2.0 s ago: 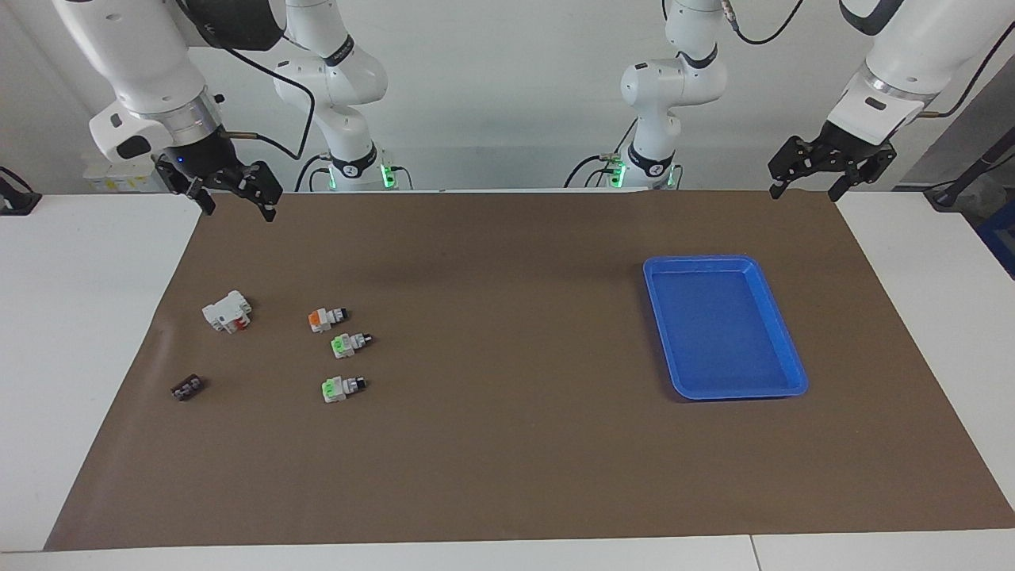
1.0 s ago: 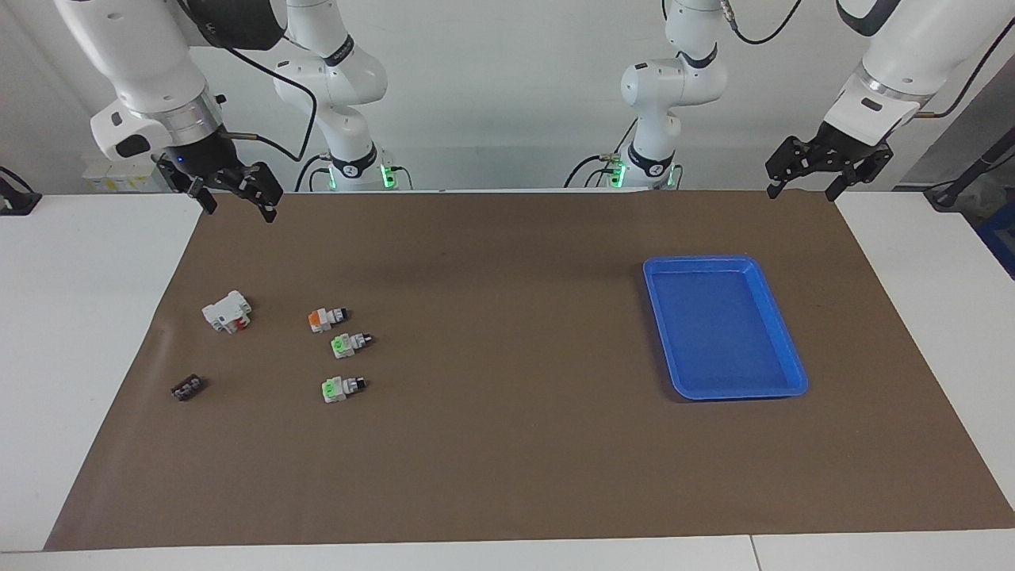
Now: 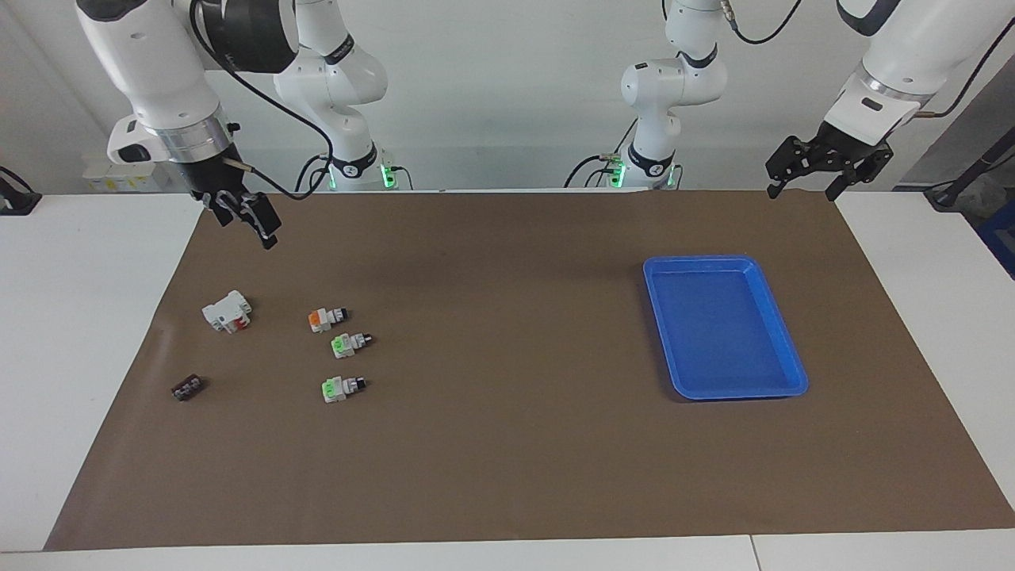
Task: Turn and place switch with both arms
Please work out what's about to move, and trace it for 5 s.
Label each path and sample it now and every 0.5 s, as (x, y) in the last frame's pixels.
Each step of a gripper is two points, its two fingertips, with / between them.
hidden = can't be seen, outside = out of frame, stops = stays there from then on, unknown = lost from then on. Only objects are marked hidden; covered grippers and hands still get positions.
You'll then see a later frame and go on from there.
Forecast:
orange and white selector switch: (327, 319) (327, 319) (327, 319) (327, 319) (327, 317) (346, 296) (380, 263) (448, 224) (537, 199) (554, 195) (553, 195)
robot's left gripper: (776, 193)/(831, 194) (776, 193)/(831, 194) (776, 193)/(831, 195) (776, 193)/(831, 195) (776, 193)/(830, 195) (775, 193)/(830, 195) (775, 208)/(822, 209) (736, 203)/(779, 210) (672, 186)/(703, 194) (636, 181)/(657, 176) (596, 183)/(609, 177)
robot's right gripper: (241, 233)/(277, 257) (287, 262)/(303, 295) (310, 287)/(321, 320) (311, 299)/(319, 331) (319, 308)/(325, 335) (327, 307)/(331, 322) (352, 274)/(354, 291) (454, 220)/(457, 239) (547, 202)/(549, 220) stops

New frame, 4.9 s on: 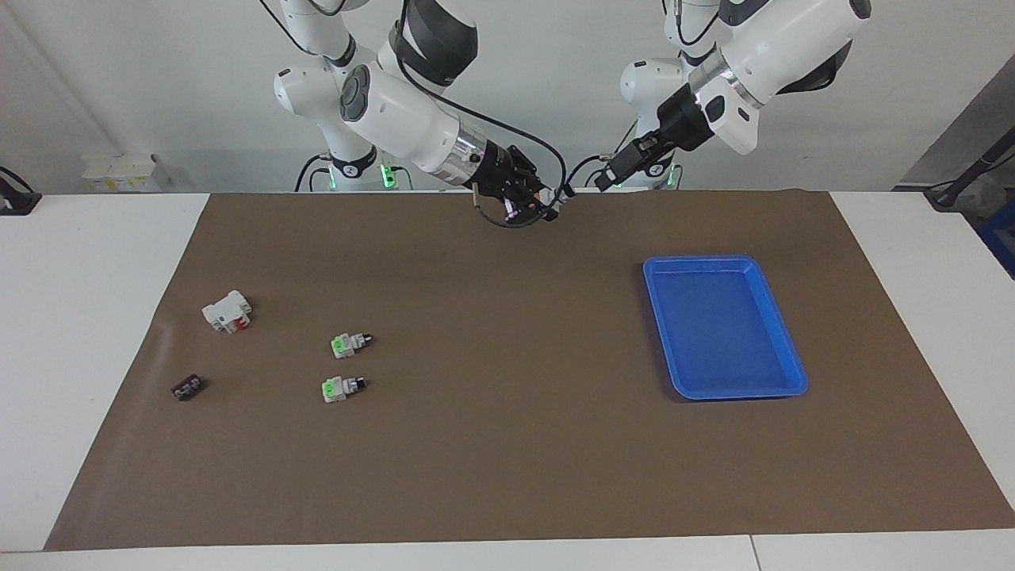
robot's left gripper: (601, 185)/(615, 179) (566, 183)/(579, 179) (575, 189)/(581, 187) (577, 196)/(583, 194) (578, 195)/(581, 194) (578, 193)/(582, 194) stops

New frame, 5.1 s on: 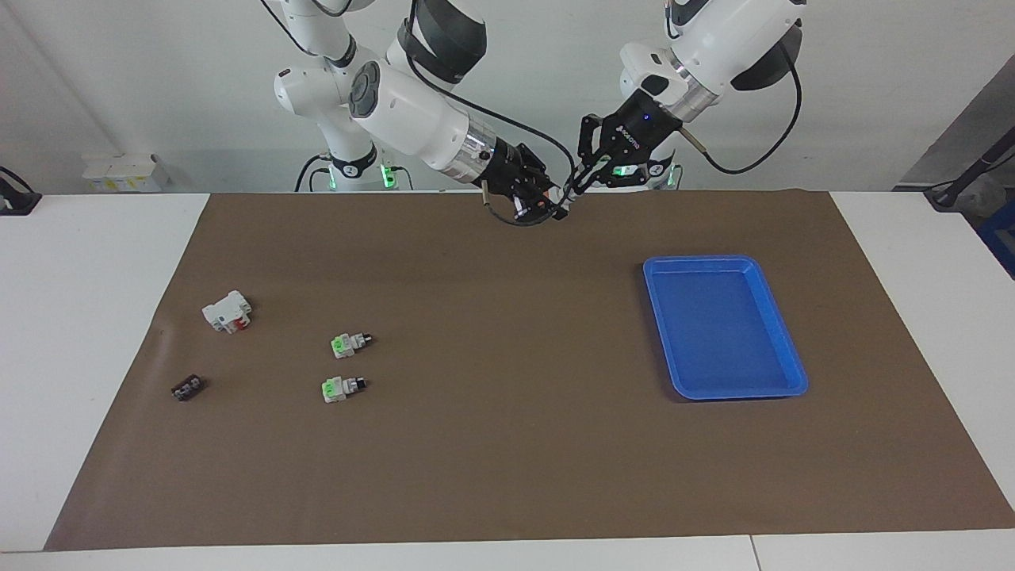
orange and white selector switch: (563, 194) (566, 200) (607, 226) (660, 255) (678, 278) (675, 287) stops
robot's left gripper: (577, 185)/(581, 189) (581, 187)/(585, 192) (614, 210)/(619, 213) (664, 239)/(668, 242) (684, 265)/(689, 268) (677, 277)/(681, 279) (673, 257)/(707, 276) (694, 230)/(742, 239) (730, 203)/(787, 213) (755, 195)/(815, 205) (751, 192)/(810, 200)
robot's right gripper: (561, 196)/(564, 215) (551, 193)/(555, 221) (483, 177)/(495, 211) (367, 221)/(397, 240) (250, 231)/(301, 241) (222, 205)/(276, 213) stops

